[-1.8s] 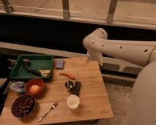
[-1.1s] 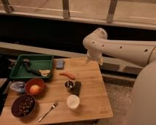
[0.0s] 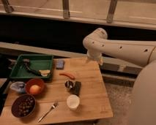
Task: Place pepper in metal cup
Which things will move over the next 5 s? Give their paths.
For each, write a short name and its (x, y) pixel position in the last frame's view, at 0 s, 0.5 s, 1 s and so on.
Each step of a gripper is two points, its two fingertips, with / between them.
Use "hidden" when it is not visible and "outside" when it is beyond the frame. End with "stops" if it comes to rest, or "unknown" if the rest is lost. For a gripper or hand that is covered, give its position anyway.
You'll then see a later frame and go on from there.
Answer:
robot's right gripper: (89, 63)/(103, 64) (87, 63)/(101, 63) (79, 64)/(92, 59) (79, 64)/(92, 58) (74, 69)/(86, 65) (70, 72)/(81, 68) (70, 72)/(81, 68) (66, 73)/(77, 68) (64, 75)/(74, 70) (61, 76)/(71, 70) (60, 77)/(68, 71)

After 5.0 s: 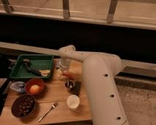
red chili pepper: (68, 75) (67, 75) (65, 78) (66, 78) (65, 74) (67, 71) (71, 74) (71, 78) (72, 81) (72, 84) (71, 85)
robot's right gripper: (60, 77)/(68, 71) (59, 77)/(65, 72) (62, 75)/(63, 74) (63, 74)/(64, 73) (62, 69)/(63, 69) (63, 64)/(64, 64) (68, 67)/(69, 67) (69, 71)/(70, 70) (68, 75)/(68, 75) (69, 78)/(70, 77) (68, 81)/(69, 80)

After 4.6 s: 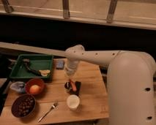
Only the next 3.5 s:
red chili pepper: (73, 85) (71, 86) (69, 86) (69, 85) (69, 82) (70, 84) (71, 85) (71, 85)
robot's right gripper: (69, 78)/(70, 78) (68, 81)/(69, 81) (65, 82)/(66, 81) (64, 78)/(66, 77) (66, 76)/(67, 76) (65, 79)/(68, 77) (63, 81)/(71, 76) (62, 81)/(73, 74)

